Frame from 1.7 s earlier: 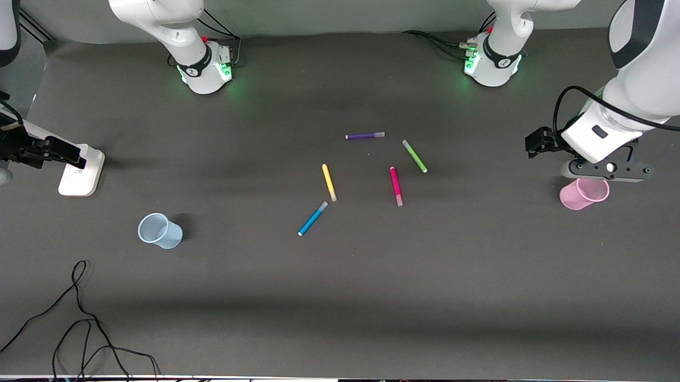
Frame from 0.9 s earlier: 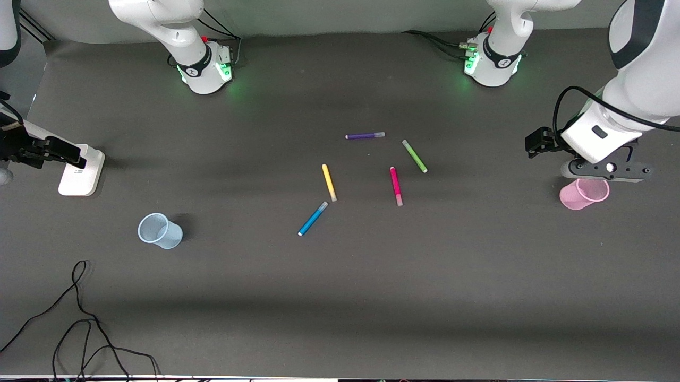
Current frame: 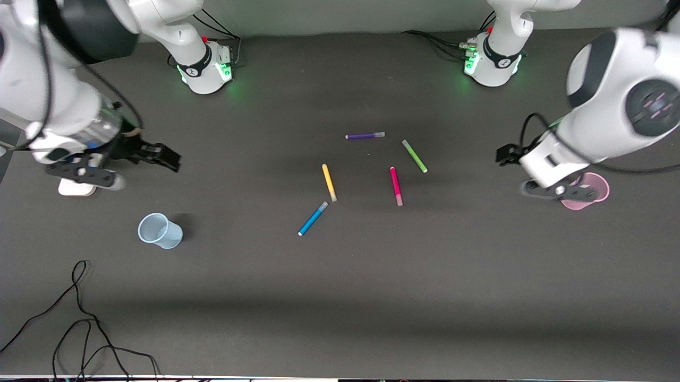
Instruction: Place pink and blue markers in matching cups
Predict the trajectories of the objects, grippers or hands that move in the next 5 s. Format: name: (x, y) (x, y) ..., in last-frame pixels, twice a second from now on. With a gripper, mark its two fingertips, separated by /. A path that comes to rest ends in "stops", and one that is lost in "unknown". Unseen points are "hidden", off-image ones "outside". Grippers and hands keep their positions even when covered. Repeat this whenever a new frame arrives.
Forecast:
blue marker: (312, 219) (312, 219) (312, 219) (312, 219) (312, 219) (312, 219) (312, 219) (312, 219) (312, 218) (308, 217) (285, 215)
pink marker: (396, 186) (396, 186) (396, 186) (396, 186) (396, 186) (396, 186) (396, 186) (396, 186) (431, 175) (487, 161) (553, 152)
robot's left gripper: (502, 163)/(539, 167) (451, 190)/(484, 194) (406, 205)/(433, 205) (395, 197)/(418, 196) (387, 187)/(407, 185) (391, 183)/(404, 182) (391, 187)/(402, 185) (394, 189)/(399, 189) (414, 186)/(419, 185) (489, 166)/(496, 167) (553, 157)/(559, 158)
robot's right gripper: (141, 161)/(177, 168) (219, 166)/(250, 184) (285, 162)/(310, 184) (289, 170)/(313, 193) (302, 185)/(324, 206) (305, 195)/(325, 214) (306, 201)/(325, 219) (309, 204)/(325, 219) (316, 209)/(322, 215) (316, 211)/(320, 214) (297, 205)/(301, 208)

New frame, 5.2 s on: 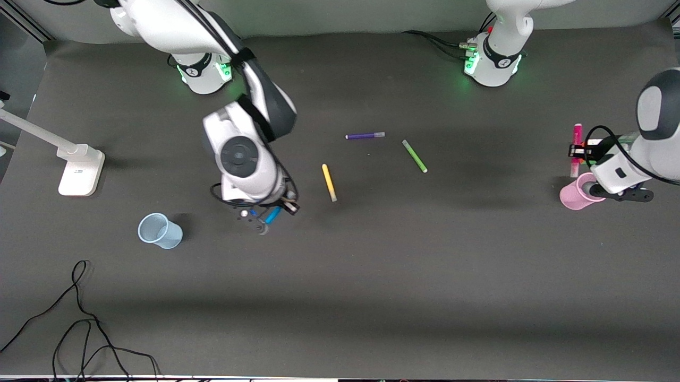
blue marker: (273, 214) (202, 202) (121, 202) (104, 194) (124, 199) (144, 210) (148, 212) (150, 215) (158, 225) stops
pink marker: (576, 150) (589, 155) (606, 159) (605, 167) (600, 167) (594, 166) (582, 163) (572, 157) stops
robot's left gripper: (571, 153)/(578, 154) (584, 157)/(591, 157) (602, 161)/(608, 162) (600, 169)/(606, 169) (596, 168)/(602, 168) (590, 168)/(596, 168) (586, 169)/(600, 171) (582, 172)/(611, 174) (588, 168)/(617, 172) (610, 158)/(636, 163) (588, 151)/(615, 156)
robot's right gripper: (281, 202)/(286, 205) (209, 188)/(214, 190) (116, 190)/(122, 191) (102, 182)/(108, 181) (121, 188)/(126, 188) (142, 200)/(147, 199) (143, 201)/(148, 201) (145, 204)/(149, 204) (139, 206)/(155, 205) (126, 213)/(152, 210) (101, 211)/(130, 208)

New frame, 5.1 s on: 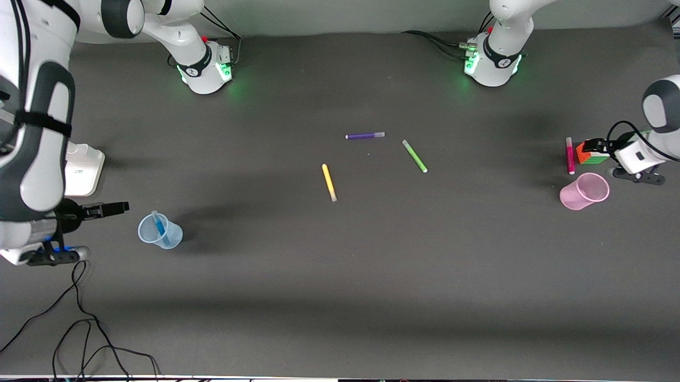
pink marker: (569, 156) (569, 156) (569, 156) (569, 156) (569, 156) (568, 157) (575, 153) (594, 176) (615, 196) (607, 193) (597, 188)
robot's left gripper: (584, 150)/(609, 154) (576, 163)/(596, 167) (564, 163)/(583, 167) (561, 159)/(579, 163) (562, 158)/(574, 161) (566, 161)/(570, 163) (572, 154)/(577, 155) (588, 172)/(593, 175) (612, 197)/(617, 201) (600, 194)/(605, 199) (591, 185)/(595, 190)
robot's right gripper: (96, 208)/(126, 205) (71, 194)/(105, 192) (69, 182)/(105, 181) (67, 177)/(104, 177) (53, 170)/(89, 170) (52, 170)/(89, 170) (52, 170)/(88, 170) (46, 169)/(85, 170) stops

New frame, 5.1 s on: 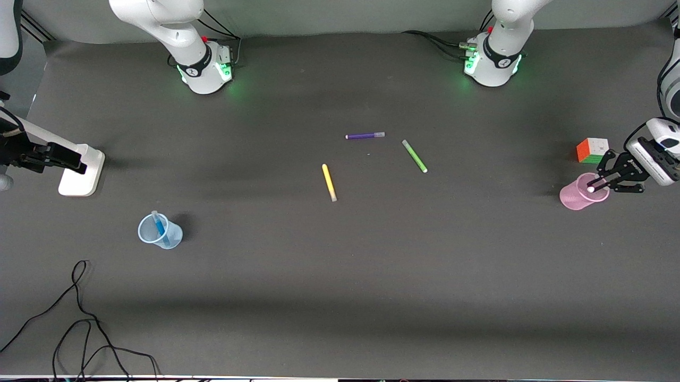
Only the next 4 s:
pink marker: (595, 187) (577, 193) stops
robot's left gripper: (590, 186)/(593, 190) (587, 179)/(604, 199) (593, 162)/(620, 188) (569, 135)/(612, 148) (543, 144)/(588, 149) (548, 143)/(593, 148) stops

